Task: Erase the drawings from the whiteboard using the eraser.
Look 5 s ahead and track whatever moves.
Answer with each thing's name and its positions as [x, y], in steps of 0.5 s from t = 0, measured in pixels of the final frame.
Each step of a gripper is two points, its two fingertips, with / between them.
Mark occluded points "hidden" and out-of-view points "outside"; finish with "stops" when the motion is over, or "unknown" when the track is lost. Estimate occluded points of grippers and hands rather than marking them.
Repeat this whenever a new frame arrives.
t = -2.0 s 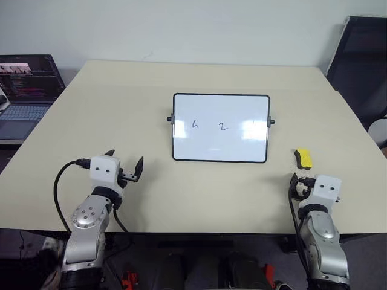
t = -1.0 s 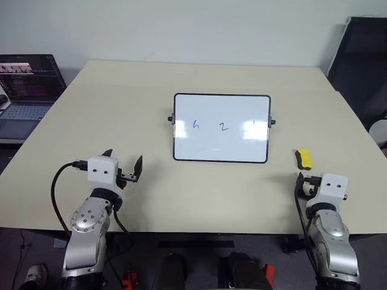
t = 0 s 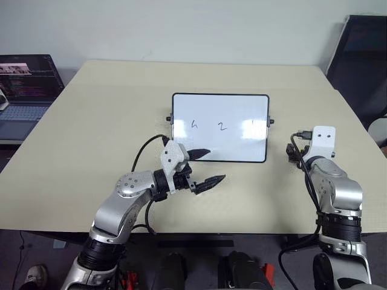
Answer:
yellow and black eraser: [304, 159] [304, 159] [304, 159] [304, 159] [304, 159] [305, 157] [295, 139] [285, 124] [276, 122] [265, 118] [257, 119]
left gripper: [210, 151]/[226, 175] [211, 153]/[226, 178] [212, 152]/[225, 177] [212, 149]/[226, 175] [212, 149]/[226, 174] [212, 149]/[226, 175] [202, 141]/[219, 163] [193, 135]/[212, 153] [196, 132]/[215, 150] [198, 131]/[216, 150] [199, 131]/[217, 150]
right gripper: [289, 149]/[320, 152] [288, 152]/[319, 154] [288, 154]/[318, 157] [288, 156]/[317, 159] [291, 155]/[315, 158] [298, 156]/[311, 156] [288, 138]/[302, 138] [278, 123]/[291, 122] [269, 122]/[283, 120] [258, 118]/[272, 115] [250, 120]/[264, 117]

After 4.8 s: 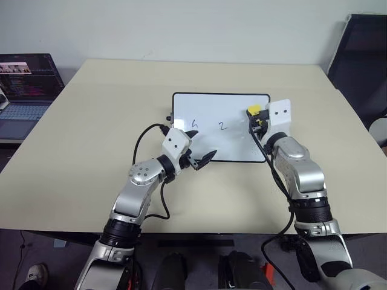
yellow and black eraser: [257, 115] [257, 124] [256, 138] [257, 147] [253, 147] [249, 146] [242, 136] [228, 129] [225, 130] [235, 140] [228, 133]
left gripper: [199, 131]/[217, 150] [199, 130]/[217, 149] [198, 132]/[216, 150] [194, 133]/[213, 151] [185, 135]/[204, 151] [179, 135]/[199, 151] stops
right gripper: [250, 117]/[264, 113] [250, 126]/[264, 123] [249, 141]/[263, 136] [251, 149]/[264, 144] [247, 148]/[259, 142] [243, 148]/[255, 141] [236, 139]/[247, 132] [223, 133]/[234, 125] [221, 134]/[231, 127] [230, 144]/[241, 137] [223, 137]/[234, 130]

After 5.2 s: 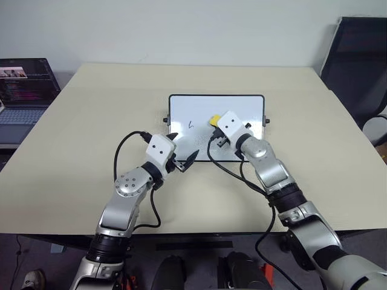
yellow and black eraser: [220, 124] [224, 129] [239, 138] [244, 143] [246, 144] [215, 125] [197, 112] [197, 112] [202, 116] [195, 117] [198, 114]
left gripper: [178, 133]/[199, 149] [177, 134]/[199, 150] [178, 134]/[200, 150] [178, 134]/[200, 150] [179, 133]/[200, 150] [178, 132]/[200, 148] [173, 130]/[196, 147] [172, 131]/[194, 147] [169, 131]/[192, 147] [165, 130]/[187, 146] [165, 131]/[187, 146]
right gripper: [215, 128]/[226, 121] [219, 134]/[230, 126] [234, 142]/[244, 134] [238, 146]/[248, 137] [239, 146]/[250, 138] [209, 129]/[220, 120] [192, 117]/[202, 108] [193, 117]/[202, 109] [197, 121]/[207, 113] [191, 121]/[201, 113] [194, 120]/[204, 111]

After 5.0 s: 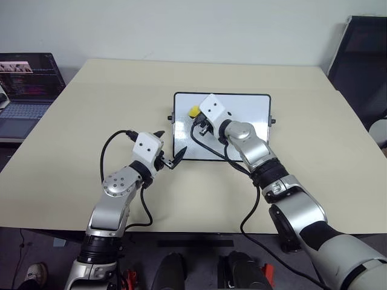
yellow and black eraser: [198, 114] [195, 138] [199, 119] [197, 123] [196, 138] [211, 137] [237, 136] [272, 134] [307, 150] [305, 151] [305, 153]
left gripper: [165, 131]/[187, 146] [166, 131]/[187, 146] [166, 131]/[188, 146] [166, 131]/[188, 146] [166, 131]/[188, 147] [171, 130]/[192, 146] [177, 129]/[198, 145] [193, 129]/[210, 148] [230, 144]/[239, 171] [227, 146]/[236, 173] [226, 144]/[235, 171]
right gripper: [194, 120]/[204, 111] [191, 143]/[201, 135] [195, 125]/[205, 116] [193, 128]/[204, 120] [193, 143]/[202, 135] [207, 141]/[217, 133] [233, 140]/[244, 132] [266, 137]/[279, 131] [299, 150]/[314, 148] [298, 152]/[313, 150] [298, 154]/[312, 152]

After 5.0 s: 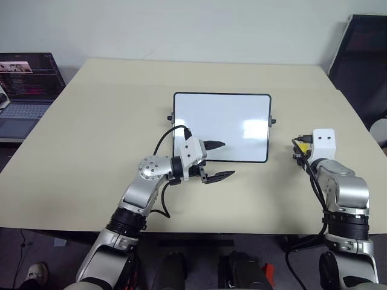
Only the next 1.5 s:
left gripper: [226, 144]/[235, 171] [224, 144]/[234, 171] [197, 134]/[212, 156] [163, 122]/[186, 138]
right gripper: [298, 154]/[312, 152] [293, 154]/[318, 152] [293, 152]/[323, 151] [294, 149]/[326, 148]

